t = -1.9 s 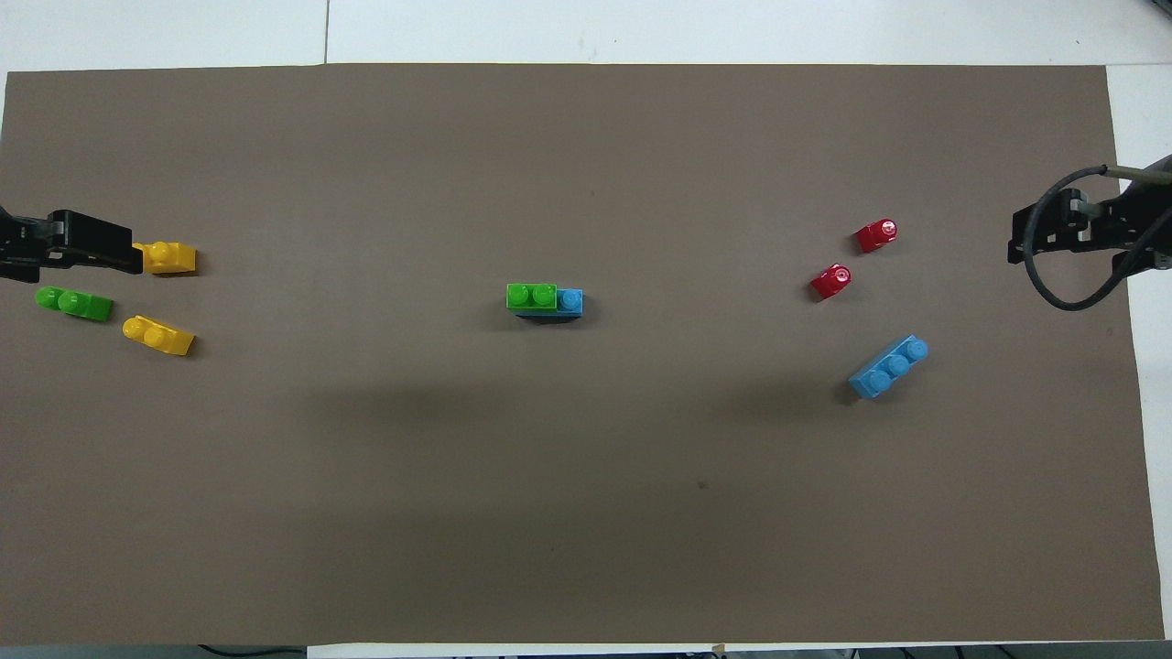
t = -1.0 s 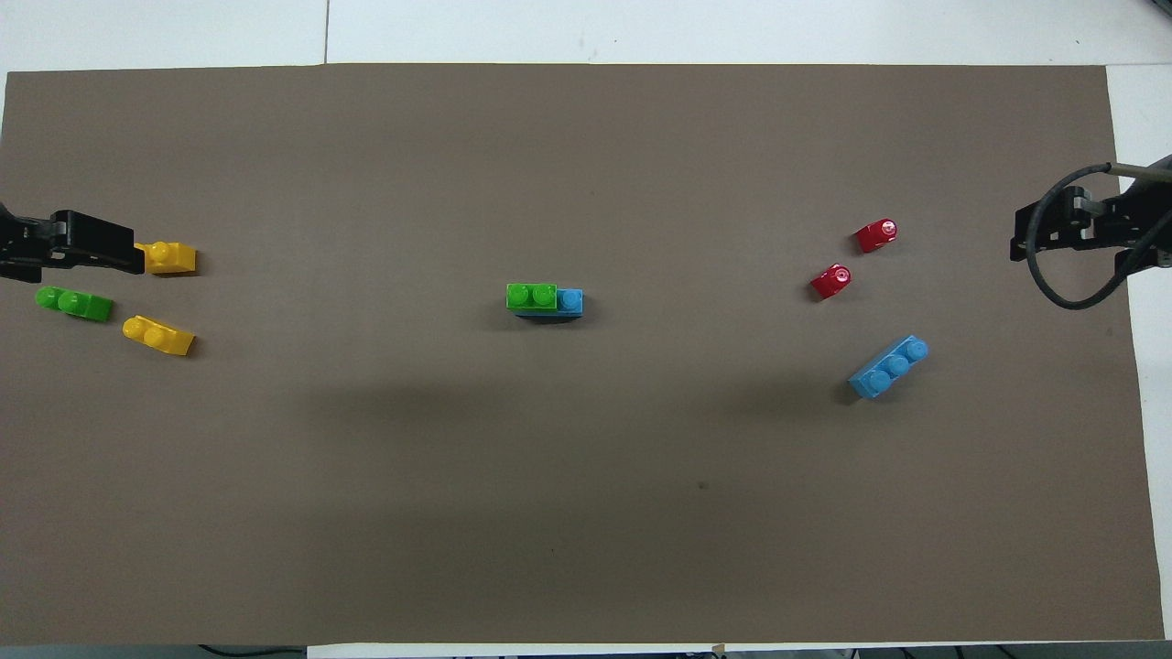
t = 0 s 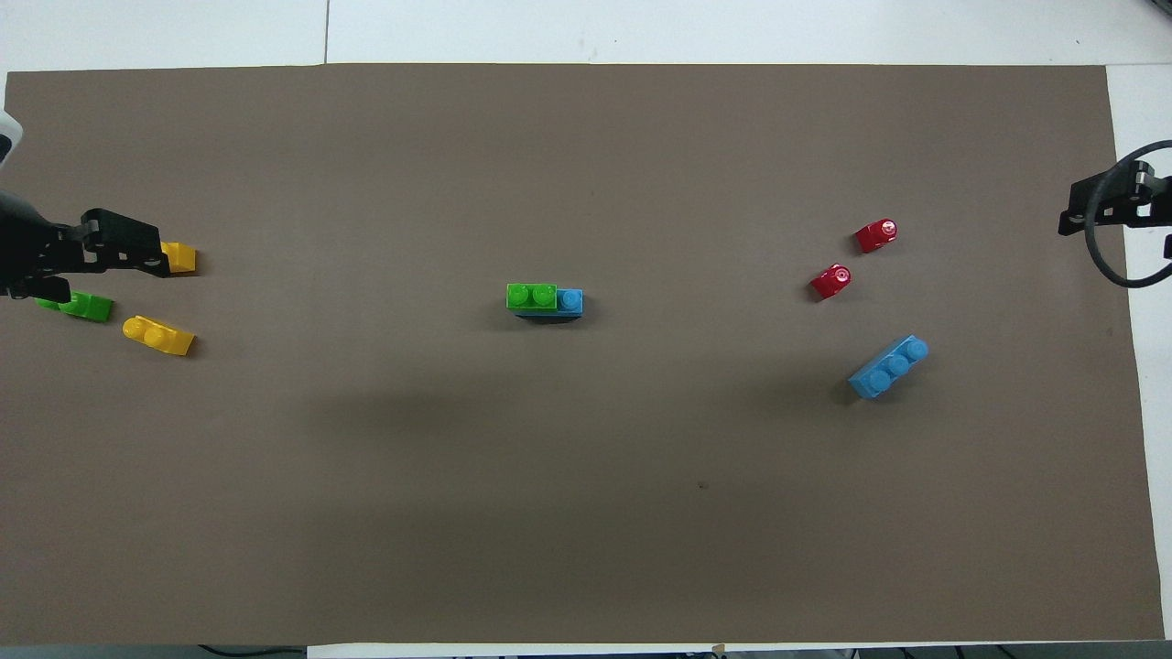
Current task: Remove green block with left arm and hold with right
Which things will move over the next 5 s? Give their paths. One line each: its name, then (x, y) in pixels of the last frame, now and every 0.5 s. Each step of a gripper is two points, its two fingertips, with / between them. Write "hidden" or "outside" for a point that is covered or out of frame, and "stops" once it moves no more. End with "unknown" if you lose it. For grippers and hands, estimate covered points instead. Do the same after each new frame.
robot's left gripper: (158, 265)/(64, 289) (250, 286)/(161, 325) (365, 317)/(298, 376) (398, 326)/(356, 401) (433, 333)/(423, 414) (453, 327)/(459, 405) (468, 306)/(476, 383) (483, 290)/(493, 363) (489, 284)/(501, 355) (496, 271)/(513, 339) (502, 252)/(520, 320)
robot's right gripper: (1168, 245)/(1069, 224) (1081, 270)/(1024, 191) (954, 274)/(930, 187) (866, 267)/(844, 186) (774, 256)/(760, 180) (717, 261)/(705, 189) (662, 267)/(654, 198) (617, 271)/(614, 205) (594, 283)/(592, 218) (601, 300)/(598, 240) (598, 312)/(599, 252)

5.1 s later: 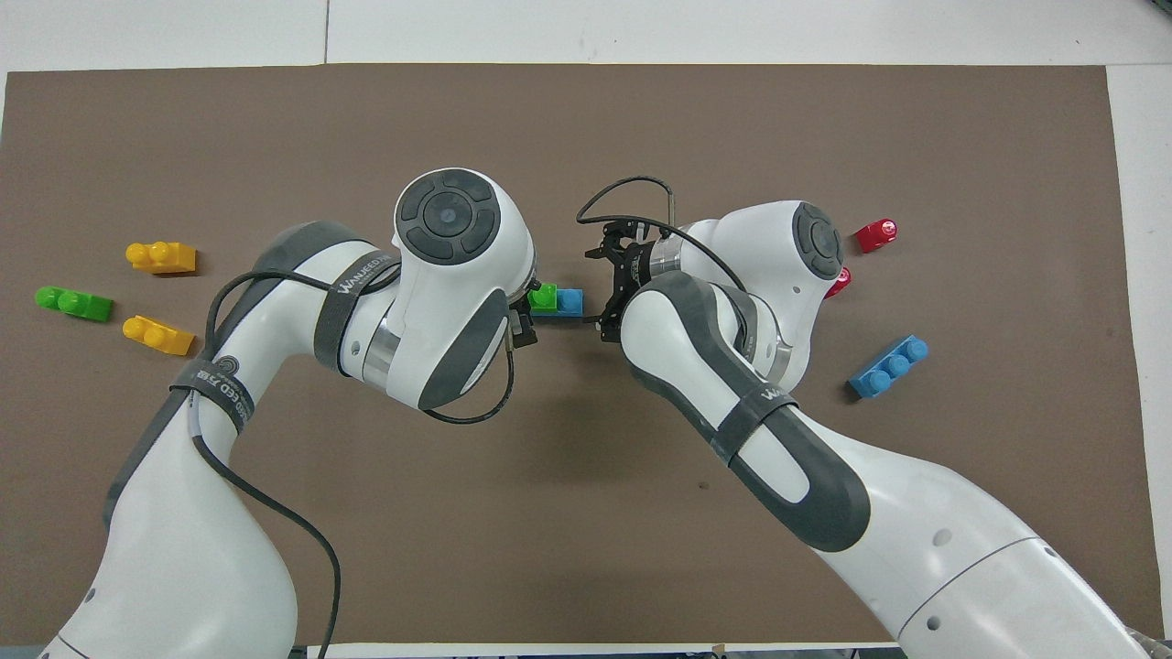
robot's left gripper: (502, 251)/(521, 318) (503, 251)/(522, 317) (504, 261)/(522, 326) (507, 263)/(526, 327) (507, 266)/(526, 330) (508, 266)/(527, 330) (509, 267)/(528, 330) (523, 275)/(540, 339) (526, 279)/(533, 311) stops
robot's right gripper: (590, 317)/(591, 257) (580, 324)/(582, 264) (570, 326)/(573, 267) (563, 328)/(567, 270) (560, 317)/(563, 282) stops

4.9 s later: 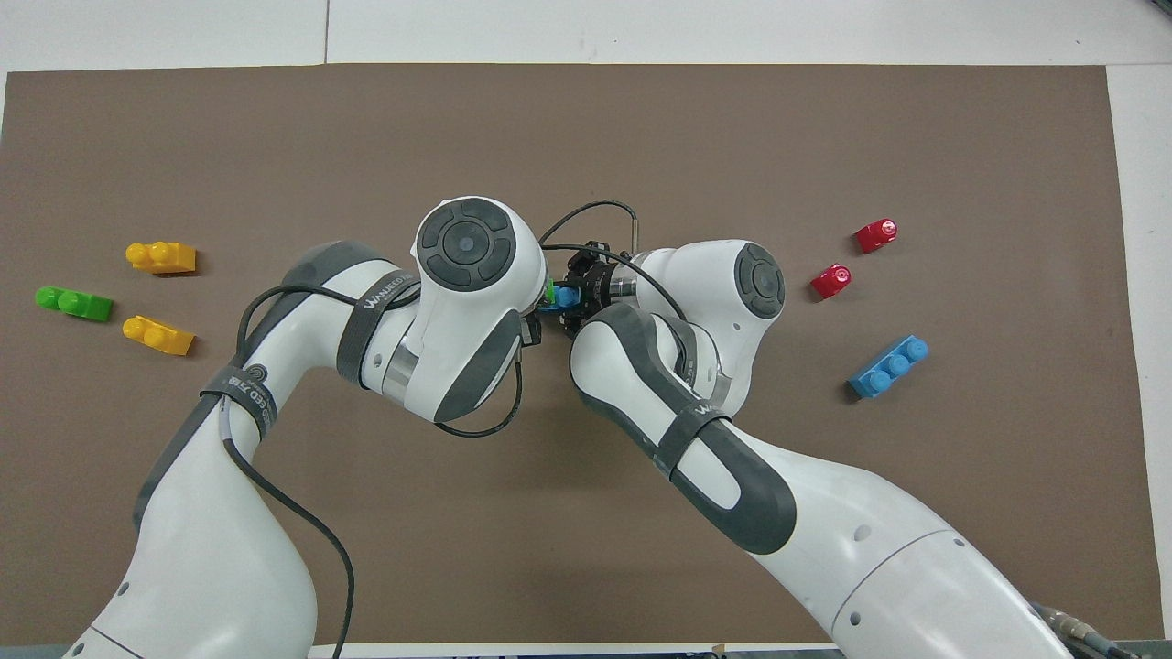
green two-stud brick: (529, 293) (514, 290) (442, 302) (339, 304) (254, 302) (243, 298) (229, 305) (247, 311) stops
long blue brick: (544, 298) (548, 289) (549, 283) (609, 267) (703, 261) (786, 282) (790, 315) (795, 331) (804, 335) stops
robot's left gripper: (521, 279)/(527, 306) (499, 277)/(505, 304) (435, 288)/(437, 317) (349, 291)/(337, 317) (255, 282)/(238, 306) (240, 278)/(226, 301) (226, 290)/(212, 312) (246, 292)/(232, 313) (247, 289)/(231, 308) (251, 289)/(233, 309) (254, 275)/(208, 323)
robot's right gripper: (556, 311)/(558, 287) (561, 299)/(563, 276) (561, 298)/(563, 275) (596, 274)/(594, 249) (720, 267)/(712, 242) (801, 293)/(791, 268) (797, 326)/(787, 303) (807, 336)/(797, 313) (814, 341)/(804, 319) stops

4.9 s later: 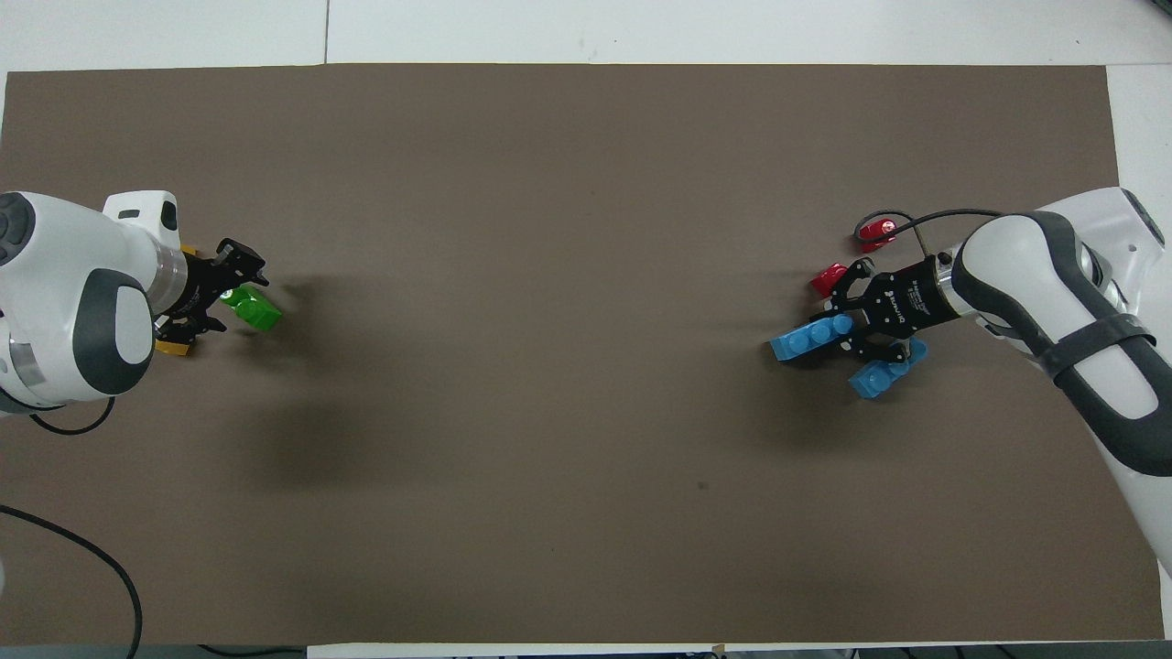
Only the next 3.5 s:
robot's left gripper: (257, 279)/(219, 320) (215, 260)/(161, 311) (140, 233)/(60, 272) (88, 286)/outside (94, 318)/outside (119, 302)/(19, 316) stops
robot's right gripper: (823, 342)/(813, 320) (824, 347)/(811, 316) (825, 345)/(808, 306) (837, 326)/(814, 270) (928, 254)/(887, 183) (1075, 210)/(1000, 155) (1126, 264)/(1021, 228) (1113, 265)/(1011, 260)

